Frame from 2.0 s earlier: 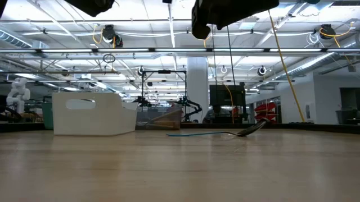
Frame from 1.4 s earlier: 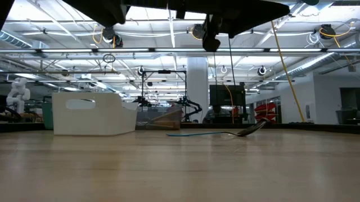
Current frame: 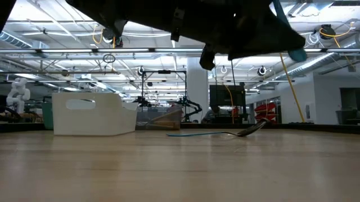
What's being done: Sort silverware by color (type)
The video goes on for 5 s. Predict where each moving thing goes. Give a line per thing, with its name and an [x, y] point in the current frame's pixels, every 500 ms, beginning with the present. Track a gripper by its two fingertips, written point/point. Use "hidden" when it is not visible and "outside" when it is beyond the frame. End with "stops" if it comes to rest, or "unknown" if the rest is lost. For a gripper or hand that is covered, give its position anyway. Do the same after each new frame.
metal spoon with blue handle: [281, 14] [296, 11] [299, 8] hidden hidden hidden [321, 4] hidden [257, 6] [225, 3] [221, 6]
robot's left gripper: [297, 39]/[297, 39] [292, 55]/[293, 55] [298, 42]/[299, 42] [299, 41]/[299, 41] [307, 18]/[319, 10] outside outside outside outside outside outside

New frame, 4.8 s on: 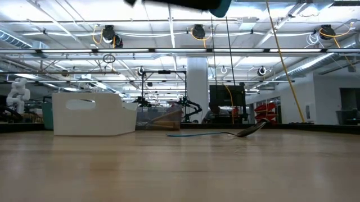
metal spoon with blue handle: [222, 5] [221, 6] [220, 7] [219, 8] [219, 9] [219, 10] [219, 9] [220, 7] hidden [141, 2] [129, 15]
robot's left gripper: [209, 1]/outside [149, 9]/outside [148, 35]/[150, 29] [181, 14]/[183, 2] [191, 28]/[196, 4] [200, 23]/outside [224, 18]/outside [218, 28]/[221, 25] [203, 17]/[203, 17] [153, 1]/[153, 1] [116, 30]/[116, 30]

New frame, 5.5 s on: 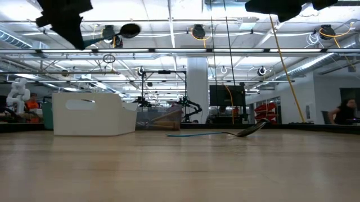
metal spoon with blue handle: [110, 36] [88, 61] [87, 75] [79, 93] hidden hidden hidden hidden hidden hidden hidden
robot's left gripper: [85, 49]/[85, 49] [61, 63]/[61, 63] [62, 73]/[63, 73] [60, 87]/[60, 87] [57, 98]/[57, 98] [55, 99]/[57, 99] [54, 99]/[57, 99] [63, 89]/[65, 89] [101, 74]/[102, 73] [134, 51]/[134, 50] [143, 83]/[143, 83]
robot's right gripper: [254, 0]/[247, 8] outside/[246, 4] [254, 0]/[247, 8] outside/[251, 4] [264, 7]/[255, 15] [265, 9]/[256, 17] [265, 9]/[256, 16] [264, 9]/[256, 17] [263, 10]/[255, 17] [267, 24]/[260, 31] [269, 33]/[261, 39]

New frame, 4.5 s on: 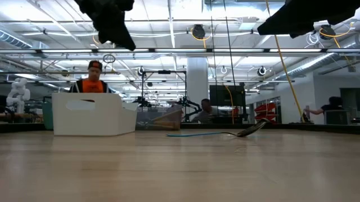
robot's left gripper: [134, 51]/[134, 50] [143, 83]/[143, 83] [174, 91]/[175, 90] [176, 87]/[177, 87] [180, 106]/[180, 106] [182, 109]/[185, 114] [201, 107]/[205, 109] [209, 120]/[213, 123] [220, 132]/[225, 135] [218, 142]/[220, 143] [224, 137]/[224, 137]
robot's right gripper: [267, 24]/[260, 31] [269, 33]/[261, 39] [260, 77]/[258, 76] [259, 99]/[259, 98] [261, 105]/[261, 105] [261, 105]/[261, 105] [263, 107]/[263, 107] [264, 108]/[264, 108] [266, 111]/[266, 111] [271, 115]/[271, 114] [266, 106]/[266, 106]

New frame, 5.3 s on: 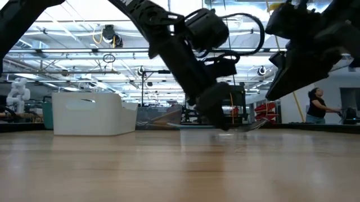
metal spoon with blue handle: [222, 126] [220, 114] [199, 91] [179, 69] [156, 32] hidden [106, 1] [102, 15] [96, 39] [90, 63] hidden
robot's left gripper: [224, 129]/[224, 129] [222, 116]/[222, 116] [206, 108]/[206, 108] [185, 73]/[185, 73] [159, 46]/[159, 46] outside outside [93, 17]/[94, 17] [94, 47]/[94, 47] [94, 69]/[94, 69] [85, 89]/[85, 89]
robot's right gripper: [268, 101]/[268, 101] [298, 88]/[297, 88] [328, 90]/[328, 90] [334, 72]/[334, 72] [350, 37]/[350, 37] [354, 32]/[353, 32] [349, 30]/[349, 30] [325, 27]/[324, 27] [316, 26]/[315, 26] [313, 39]/[313, 39] [276, 45]/[276, 45]

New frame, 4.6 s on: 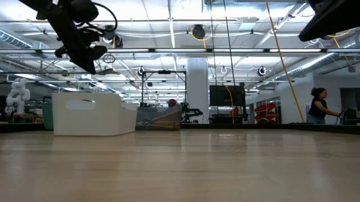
robot's left gripper: [94, 72]/[94, 72] [84, 93]/[85, 93] [82, 107]/[82, 107] [82, 108]/[83, 109] [82, 108]/[83, 109] [96, 94]/[97, 95] [118, 69]/[118, 69] [124, 53]/[124, 53] [124, 65]/[124, 65] [122, 55]/[122, 55] [106, 73]/[106, 73]
robot's right gripper: [306, 39]/[306, 39] [271, 48]/[271, 47] [262, 54]/[262, 54] [264, 57]/[264, 57] [264, 57]/[264, 56] [262, 55]/[262, 55] [259, 46]/[259, 46] [274, 31]/[274, 31] [289, 40]/[289, 40] [286, 55]/[286, 55] [282, 59]/[282, 59]

